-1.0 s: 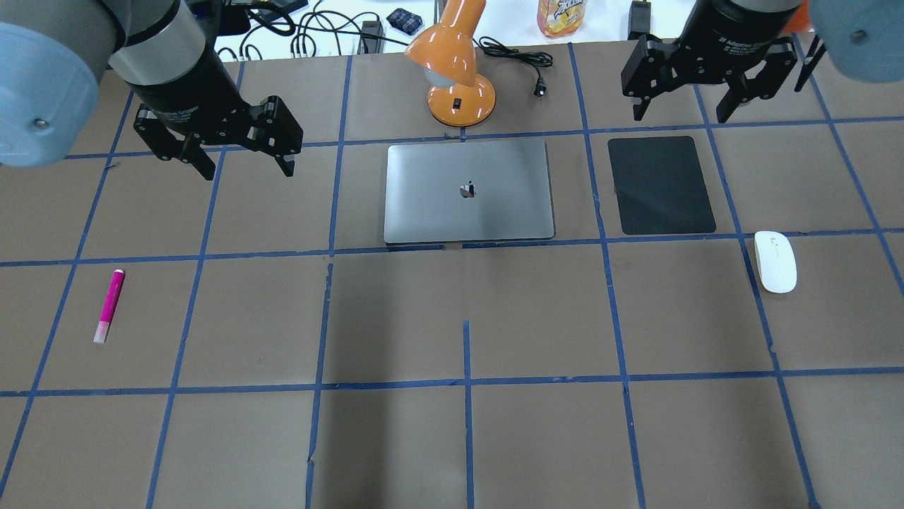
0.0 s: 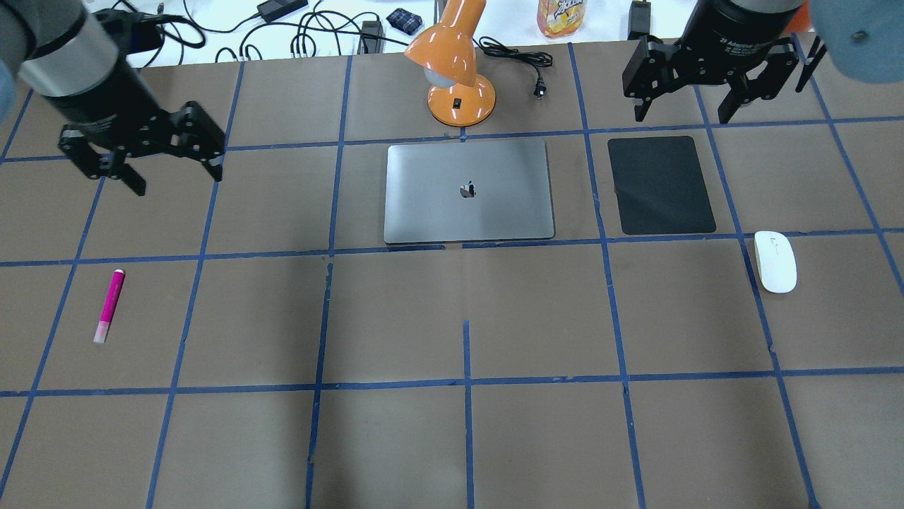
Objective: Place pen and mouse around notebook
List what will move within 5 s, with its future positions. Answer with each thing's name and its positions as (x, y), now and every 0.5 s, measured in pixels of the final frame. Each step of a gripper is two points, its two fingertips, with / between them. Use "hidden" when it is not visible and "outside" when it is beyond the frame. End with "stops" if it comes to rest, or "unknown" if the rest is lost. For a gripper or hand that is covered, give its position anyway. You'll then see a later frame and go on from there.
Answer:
pink pen: (109, 307) (109, 307) (109, 307) (109, 307) (108, 307) (105, 308) (102, 308) (114, 301) (164, 296) (301, 294) (397, 293)
white computer mouse: (775, 262) (775, 262) (775, 262) (775, 262) (775, 262) (775, 262) (775, 262) (775, 262) (775, 262) (775, 260) (761, 229)
robot's left gripper: (132, 200)/(201, 185) (81, 262)/(136, 250) (60, 283)/(108, 280) (63, 302)/(108, 298) (78, 311)/(118, 306) (101, 316)/(116, 315) (102, 316)/(110, 315) (110, 311)/(119, 309) (174, 304)/(185, 301) (291, 300)/(301, 294) (398, 294)/(403, 286)
robot's right gripper: (641, 115)/(718, 118) (654, 115)/(732, 118) (759, 120)/(840, 130) (829, 159)/outside (779, 205)/(842, 217) (752, 241)/(809, 252) (746, 253)/(801, 261) (751, 255)/(804, 261) (753, 260)/(796, 264) (756, 261)/(792, 263) (745, 232)/(781, 233)

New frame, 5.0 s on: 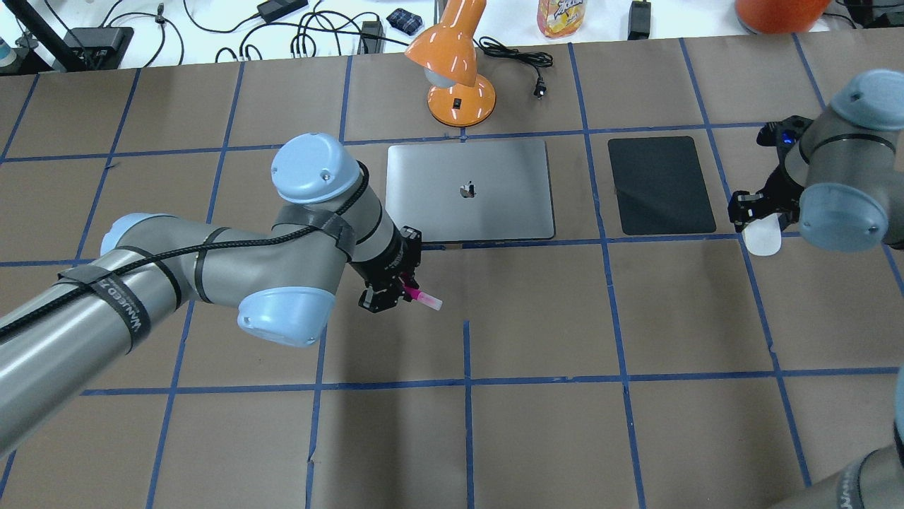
pink pen: (405, 293) (438, 308) (453, 310) (458, 304) stops
white computer mouse: (760, 226) (708, 197) (682, 187) (670, 188) stops
robot's left gripper: (405, 297)/(410, 288) (454, 320)/(458, 311) (472, 307)/(474, 298) (464, 309)/(466, 300) (462, 313)/(467, 293) (445, 294)/(456, 247) (357, 261)/(388, 217) (231, 260)/(285, 226) (156, 269)/(222, 254) (181, 253)/(249, 237) (202, 210)/(275, 197)
robot's right gripper: (740, 227)/(776, 227) (672, 188)/(705, 187) (652, 186)/(684, 184) (651, 188)/(684, 186) (653, 181)/(703, 179) (674, 170)/(737, 171) (654, 169)/(728, 177) (635, 133)/(711, 144) (620, 124)/(695, 132) stops

